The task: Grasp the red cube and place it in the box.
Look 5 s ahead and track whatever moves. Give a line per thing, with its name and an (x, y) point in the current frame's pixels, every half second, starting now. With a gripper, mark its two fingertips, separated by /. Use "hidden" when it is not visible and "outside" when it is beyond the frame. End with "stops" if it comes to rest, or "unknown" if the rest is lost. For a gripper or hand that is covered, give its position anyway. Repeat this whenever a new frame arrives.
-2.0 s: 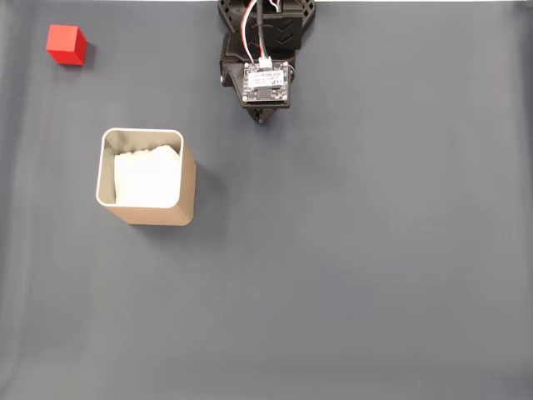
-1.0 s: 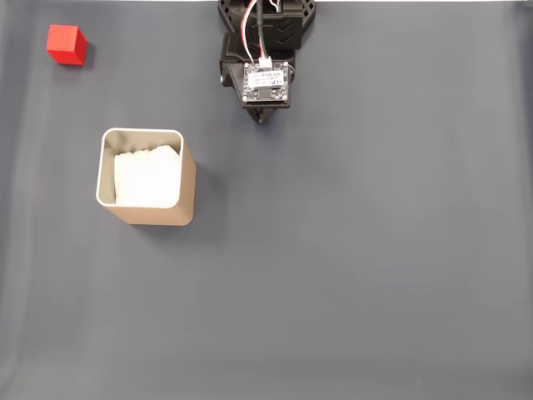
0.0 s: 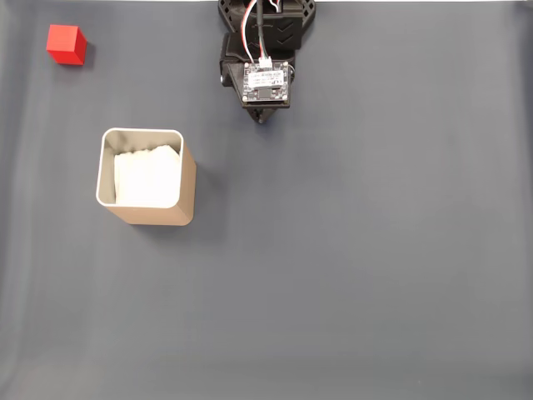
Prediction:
black robot gripper: (259, 122)/(262, 123) (258, 127)/(262, 128) (254, 132)/(259, 134) (247, 136)/(252, 138) (239, 140)/(246, 142) (196, 125)/(202, 129) (127, 97)/(132, 103) (81, 62)/(83, 68) (60, 40)/(61, 45) (50, 32)/(51, 37) (40, 24)/(41, 29)

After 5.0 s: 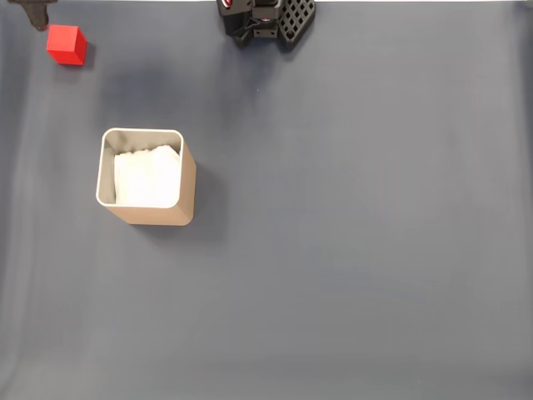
black robot gripper: (40, 24)/(41, 29) (60, 3)/(67, 30) (65, 2)/(70, 41) (66, 3)/(70, 57) (60, 6)/(59, 70) (55, 11)/(52, 77) (55, 15)/(50, 83) (58, 20)/(54, 83) (64, 26)/(61, 79) (70, 30)/(68, 75) (74, 32)/(73, 69)

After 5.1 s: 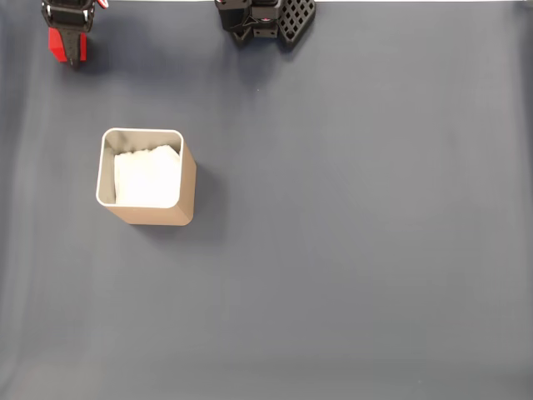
red cube: (67, 42) (69, 38) (64, 46) (51, 69) (38, 91) (48, 113) (83, 127) (116, 133) (130, 139) (126, 144) (121, 153)
black robot gripper: (75, 33)/(74, 68) (77, 28)/(77, 62) (71, 35)/(75, 70) (56, 55)/(68, 92) (41, 76)/(61, 114) (46, 97)/(75, 136) (74, 114)/(111, 151) (103, 120)/(144, 154) (117, 127)/(158, 158) (113, 132)/(154, 164) (107, 139)/(149, 173)

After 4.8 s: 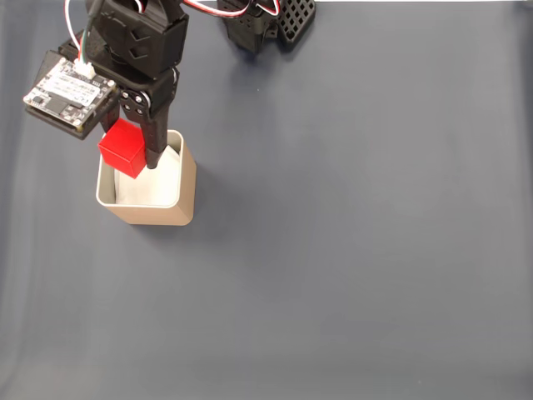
red cube: (124, 148) (117, 160) (150, 180) stops
black robot gripper: (111, 135)/(152, 168) (103, 143)/(147, 179) (100, 158)/(185, 199) (99, 156)/(172, 195) (98, 154)/(159, 192) (116, 155)/(147, 176) (170, 162)/(176, 167) (219, 157)/(226, 160) (232, 148)/(238, 150) (245, 145)/(250, 147) (253, 139)/(258, 141)

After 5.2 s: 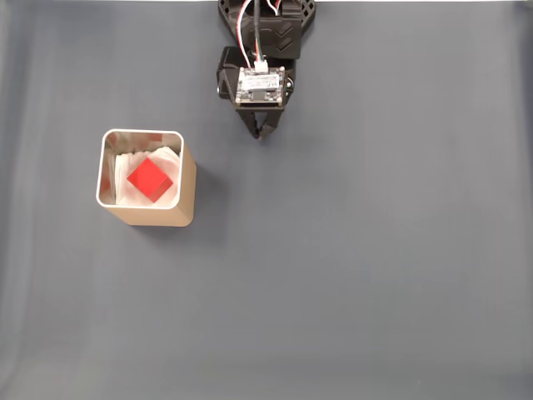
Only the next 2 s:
black robot gripper: (256, 137)/(261, 138) (264, 124)/(268, 125) stops

